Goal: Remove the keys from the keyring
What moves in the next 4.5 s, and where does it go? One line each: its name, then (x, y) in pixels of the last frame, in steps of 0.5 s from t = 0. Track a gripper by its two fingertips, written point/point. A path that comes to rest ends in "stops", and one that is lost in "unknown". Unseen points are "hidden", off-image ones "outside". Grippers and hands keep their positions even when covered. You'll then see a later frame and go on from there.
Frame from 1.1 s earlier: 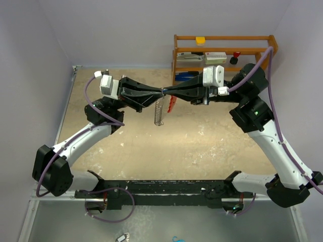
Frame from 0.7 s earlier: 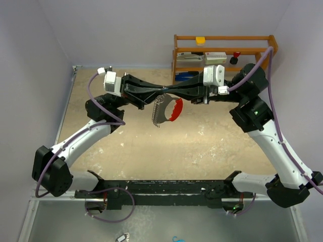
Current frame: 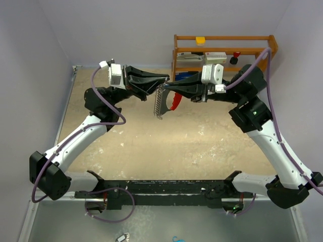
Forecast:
metal keyring holder with red handle: (167, 102) (161, 95) (155, 88) (154, 98) (156, 112) (156, 121) stops
key with blue tag: (166, 85) (163, 90) (160, 94) hidden hidden hidden (175, 114) stops
robot's left gripper: (168, 74)/(168, 76) (157, 60)/(158, 61) (150, 59)/(151, 59) (152, 85)/(153, 85) (152, 101)/(153, 102) (149, 105)/(150, 105) (140, 103)/(148, 106) (131, 94)/(145, 97) (108, 97)/(123, 96) (105, 96)/(120, 94)
robot's right gripper: (164, 87)/(164, 86) (156, 99)/(156, 98) (157, 94)/(157, 94) (178, 88)/(178, 88) (182, 108)/(182, 108) (179, 108)/(179, 108) (176, 112)/(180, 111) (181, 99)/(187, 97) (209, 96)/(222, 96) (222, 95)/(235, 98)

